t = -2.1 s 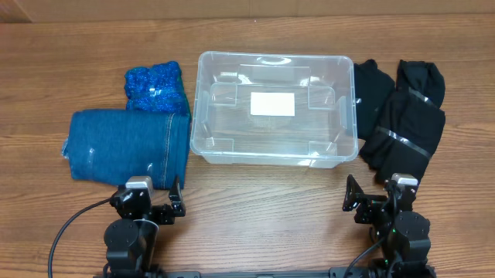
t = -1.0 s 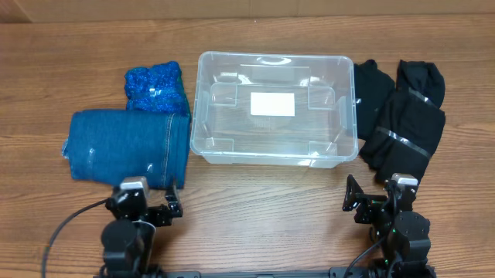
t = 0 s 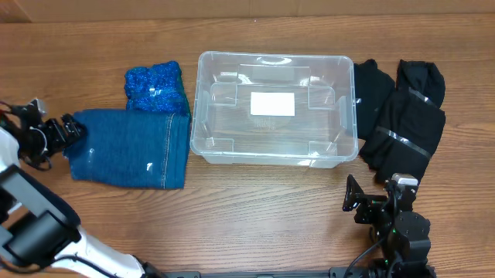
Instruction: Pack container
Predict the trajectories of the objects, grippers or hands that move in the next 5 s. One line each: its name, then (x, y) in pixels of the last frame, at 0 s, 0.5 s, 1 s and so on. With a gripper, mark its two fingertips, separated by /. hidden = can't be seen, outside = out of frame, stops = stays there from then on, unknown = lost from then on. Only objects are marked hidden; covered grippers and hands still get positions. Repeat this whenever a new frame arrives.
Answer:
folded blue jeans: (128, 148) (134, 131) (172, 82) (288, 109) (285, 112) (281, 115) (278, 117) (275, 117) (272, 118) stops
sparkly blue cloth bundle: (155, 100) (156, 97) (154, 98) (158, 96) (178, 86) (199, 76) (213, 75) (217, 88) (221, 102) (223, 107) (223, 107)
clear plastic bin: (275, 109) (275, 109) (275, 109) (275, 109) (275, 109) (275, 109) (273, 109) (268, 109) (263, 109) stops
left gripper: (84, 134)/(74, 120) (93, 124)/(92, 114) (129, 86)/(136, 61) (259, 90)/(269, 76) (241, 84)/(248, 70) (223, 77)/(226, 64) (208, 74)/(210, 58) (200, 75)/(200, 49) (191, 75)/(190, 40) (170, 93)/(166, 53) (169, 95)/(166, 55)
right gripper: (350, 175)/(390, 181) (350, 175)/(390, 181) (350, 175)/(390, 181) (350, 175)/(390, 181) (350, 175)/(390, 181) (350, 175)/(390, 181) (347, 175)/(386, 179) (341, 174)/(377, 176) (336, 173)/(368, 172) (349, 171)/(374, 169) (384, 162)/(396, 155)

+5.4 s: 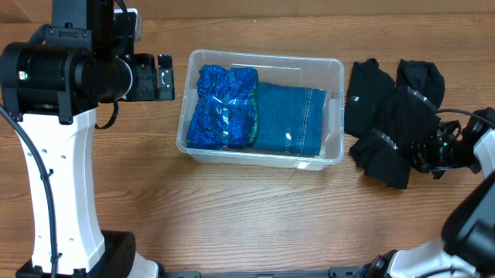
large black cloth bundle: (394, 138) (296, 87) (289, 109) stops
narrow black cloth bundle: (370, 99) (370, 99) (370, 99) (370, 99) (372, 72) (263, 101) (255, 105) stops
small black cloth bundle: (415, 98) (415, 98) (415, 98) (415, 98) (415, 98) (415, 98) (415, 98) (406, 96) (319, 76) (294, 101) (294, 103)
right gripper: (410, 155)/(412, 144) (311, 104)/(313, 93) (363, 103)/(368, 79) (368, 107)/(373, 93) (373, 89)/(375, 77) (271, 113)/(274, 97) (404, 96)/(419, 71) (412, 112)/(418, 100) (341, 97)/(343, 82) (309, 112)/(311, 96) (294, 114)/(298, 97)

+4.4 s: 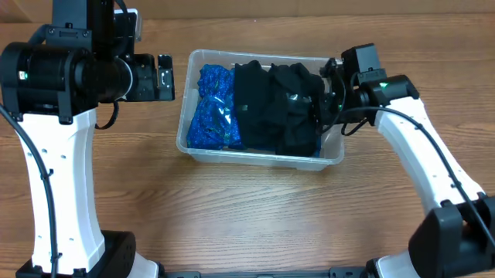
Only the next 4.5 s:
left gripper: (169, 96)/(166, 56) (169, 96)/(166, 56) (169, 96)/(166, 56) (169, 96)/(166, 56) (169, 96)/(166, 56) (168, 98)/(165, 57) (166, 127)/(101, 125) (173, 156)/(113, 159) (180, 185)/(133, 186) (180, 185)/(133, 186)
right gripper: (312, 112)/(314, 97) (288, 113)/(288, 93) (331, 124)/(361, 129) (348, 156)/(390, 164) (342, 178)/(383, 179) (339, 180)/(378, 180) stops

